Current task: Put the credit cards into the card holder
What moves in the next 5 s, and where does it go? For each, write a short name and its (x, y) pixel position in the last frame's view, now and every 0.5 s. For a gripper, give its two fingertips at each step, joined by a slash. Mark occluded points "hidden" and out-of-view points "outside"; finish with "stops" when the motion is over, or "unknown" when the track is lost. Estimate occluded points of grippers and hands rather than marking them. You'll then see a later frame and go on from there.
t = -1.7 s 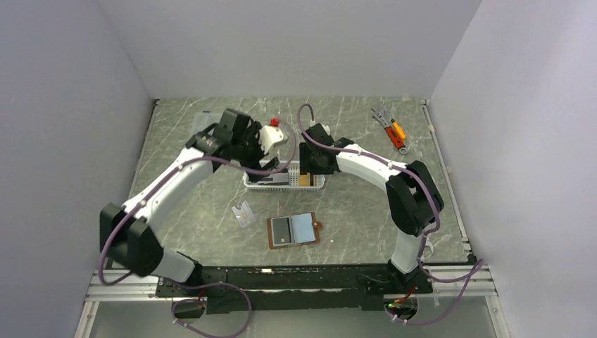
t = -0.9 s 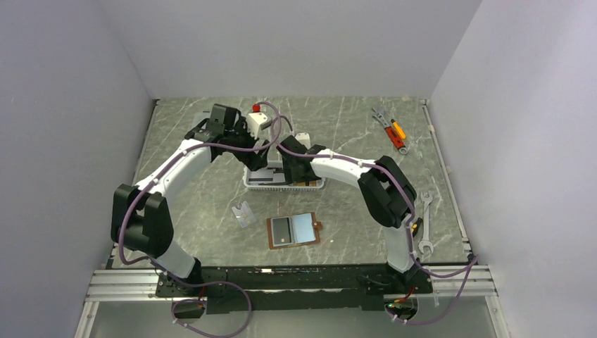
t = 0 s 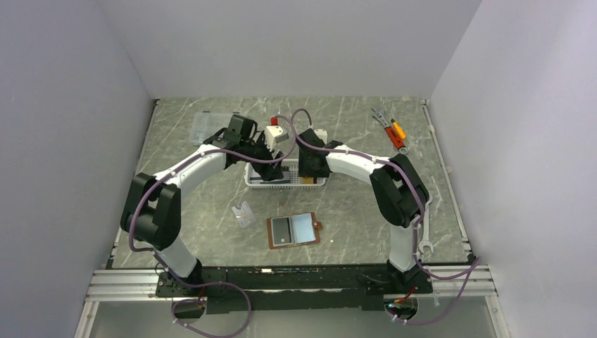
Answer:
white plastic basket: (285, 174) (285, 174) (285, 174) (285, 174) (285, 174) (287, 174) (289, 174) (290, 175) (290, 175) (293, 176) (297, 176)
robot's left gripper: (274, 162)/(283, 177) (273, 167)/(282, 181) (272, 169)/(281, 184) (270, 168)/(279, 182) (254, 156)/(264, 168) (240, 154)/(250, 164) (245, 162)/(255, 172) (247, 164)/(257, 174) (249, 166)/(259, 177) stops
robot's right gripper: (304, 175)/(318, 176) (308, 171)/(312, 172) (301, 175)/(315, 176) (299, 175)/(314, 174) (301, 177)/(311, 176) (304, 177)/(309, 176) (311, 177)/(315, 176) (306, 174)/(318, 173) (306, 178)/(315, 176) (312, 176)/(317, 175) (316, 176)/(320, 176)

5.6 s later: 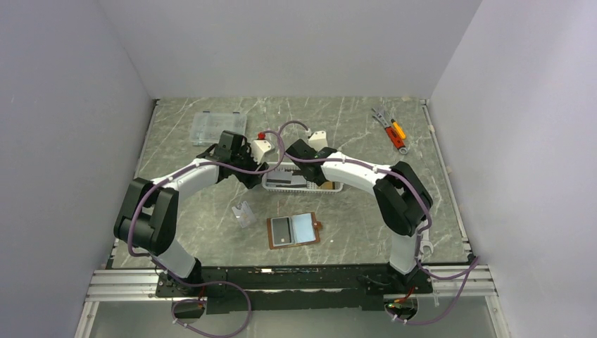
white plastic basket: (302, 177) (304, 178) (304, 178) (304, 178) (304, 178) (306, 178) (306, 178) (306, 178) (308, 179) (312, 180) (317, 181)
robot's right gripper: (325, 174)/(329, 174) (330, 174)/(334, 174) (327, 177)/(338, 176) (312, 181)/(328, 179) (318, 180)/(327, 180) (330, 177)/(330, 177) (326, 181)/(338, 180) (322, 180)/(335, 179) (325, 182)/(335, 181) (329, 183)/(336, 183) (339, 182)/(344, 182)

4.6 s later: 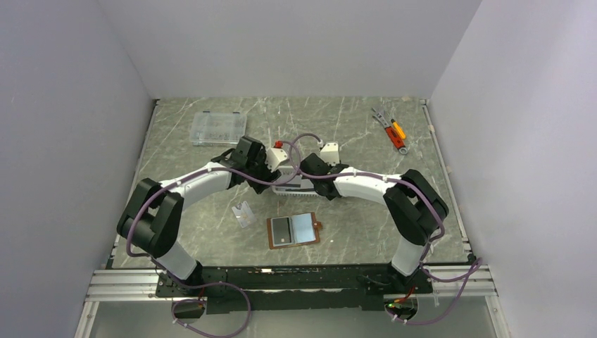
robot's left gripper: (261, 174)/(269, 186) (257, 176)/(265, 188) (257, 169)/(266, 181) (273, 164)/(281, 176) (278, 169)/(286, 178) (295, 173)/(300, 179) (319, 184)/(323, 186) (330, 182)/(337, 185) (327, 188)/(336, 193) (328, 190)/(336, 195) (323, 191)/(323, 191)
robot's right gripper: (332, 182)/(338, 182) (340, 181)/(345, 181) (347, 179)/(351, 179) (330, 183)/(346, 183) (332, 184)/(344, 184) (338, 183)/(338, 183) (350, 176)/(352, 176) (355, 182)/(364, 185) (351, 194)/(354, 195) (349, 195)/(351, 196) (342, 197)/(345, 199)

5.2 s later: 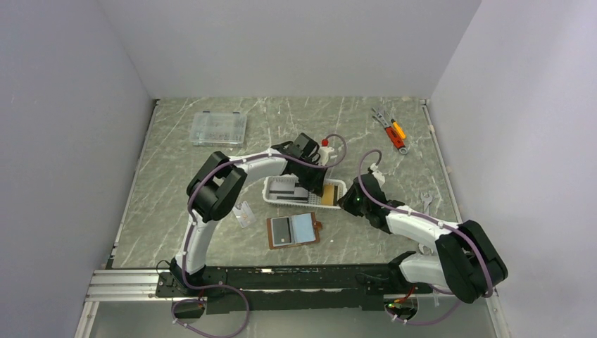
robot's right gripper: (339, 201)/(341, 203) (338, 198)/(343, 200) (338, 199)/(345, 202) (335, 185)/(345, 188) (337, 190)/(341, 191) (339, 197)/(341, 198) (343, 177)/(352, 180) (348, 195)/(350, 196) (344, 196)/(345, 197) stops

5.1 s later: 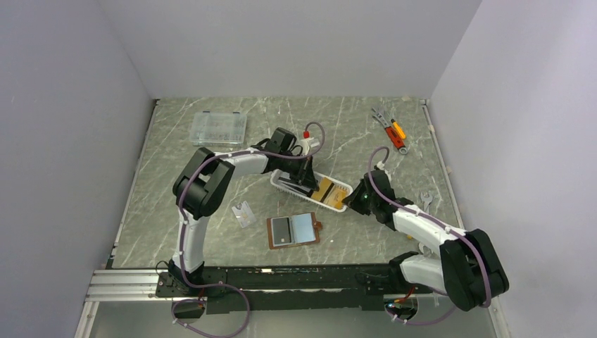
gold card with black stripe: (324, 190) (330, 189) (328, 186) (322, 172) (320, 170) (316, 169) (306, 171) (303, 169) (302, 168) (305, 171) (310, 179)
robot's left gripper: (319, 190)/(319, 190) (325, 186)/(325, 186) (320, 184)/(320, 184) (316, 171)/(316, 171) (314, 171)/(314, 171) (312, 171)/(312, 172) (310, 168)/(309, 169) (308, 167)/(308, 167) (305, 164)/(305, 164) stops
robot's right gripper: (345, 201)/(346, 202) (342, 187)/(349, 190) (344, 188)/(350, 191) (330, 179)/(334, 178) (324, 175)/(326, 175) (322, 170)/(322, 170) (309, 174)/(309, 174) (311, 176)/(312, 175) (301, 170)/(302, 170) (301, 175)/(301, 175) (306, 181)/(306, 181)

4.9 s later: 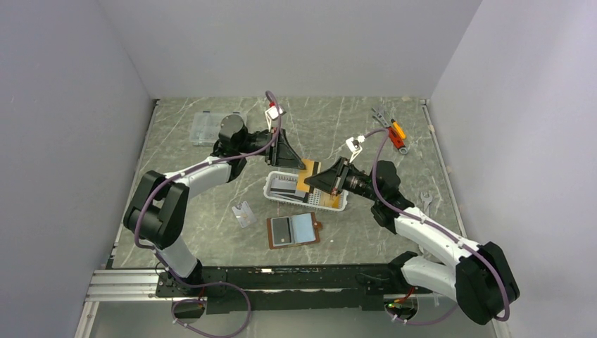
gold card with black stripe: (309, 176) (316, 199) (315, 220) (318, 220) (323, 220) (325, 214) (324, 212) (325, 223) (307, 220) (301, 221) (309, 226)
brown card holder: (293, 230) (293, 230) (293, 230) (295, 230) (297, 231) (298, 232) (296, 232) (290, 237) (283, 235) stops
robot's left gripper: (304, 165)/(304, 166) (295, 168)/(295, 170) (280, 226)/(280, 230) (281, 223)/(281, 227) (285, 227)/(285, 231) (284, 224)/(283, 228) (286, 238)/(285, 241) (278, 245)/(277, 248) (273, 228)/(270, 235) (259, 235)/(256, 241) (261, 232)/(260, 237)
robot's right gripper: (305, 180)/(306, 180) (314, 203)/(314, 203) (311, 225)/(311, 225) (316, 224)/(316, 224) (316, 229)/(316, 229) (319, 224)/(320, 224) (320, 221)/(320, 221) (322, 227)/(322, 227) (305, 226)/(305, 226) (300, 226)/(301, 226) (305, 230)/(306, 230)

